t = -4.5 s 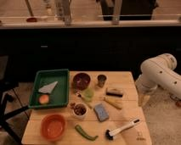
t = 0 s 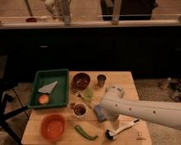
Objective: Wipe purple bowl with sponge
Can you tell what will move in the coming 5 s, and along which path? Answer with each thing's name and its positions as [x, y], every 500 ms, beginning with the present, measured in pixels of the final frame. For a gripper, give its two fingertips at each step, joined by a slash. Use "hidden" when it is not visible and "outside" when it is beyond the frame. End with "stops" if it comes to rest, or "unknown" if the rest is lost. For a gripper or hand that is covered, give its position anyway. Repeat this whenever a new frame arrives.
robot's right gripper: [116, 129]/[102, 112] [114, 128]/[100, 112] [113, 127]/[100, 111] [112, 127]/[101, 110] [109, 127]/[100, 108] [106, 127]/[102, 107] [106, 126]/[107, 107] [102, 126]/[105, 107] [100, 126]/[104, 108] [99, 125]/[104, 109] [101, 119]/[103, 114]

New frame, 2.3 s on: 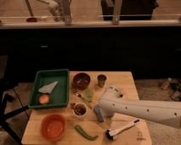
blue sponge: [101, 113] [101, 113] [101, 113] [101, 113] [101, 113] [101, 113] [101, 113] [100, 111] [99, 109] [98, 106] [98, 103]
robot's right gripper: [107, 127]/[101, 107] [106, 126]/[105, 107] [104, 127]/[107, 107] [100, 126]/[104, 107] [99, 126]/[105, 109] [100, 122]/[103, 112] [102, 117]/[102, 116] [102, 117]/[102, 116] [102, 117]/[102, 116] [101, 115]/[102, 114] [103, 113]/[103, 112]

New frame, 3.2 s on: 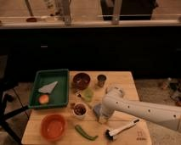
blue sponge: [101, 113] [100, 110] [99, 108] [98, 105] [97, 102] [96, 100] [95, 97] [95, 95] [94, 92] [93, 89] [92, 87]
robot's right gripper: [102, 117]/[102, 116] [102, 117]/[102, 116] [102, 117]/[102, 116] [102, 115]/[102, 113] [103, 112]/[103, 111] [104, 109]/[105, 108] [104, 105]/[104, 104] [102, 101]/[102, 100] [101, 97]/[101, 95] [99, 93]/[99, 92] [95, 90]/[95, 89]

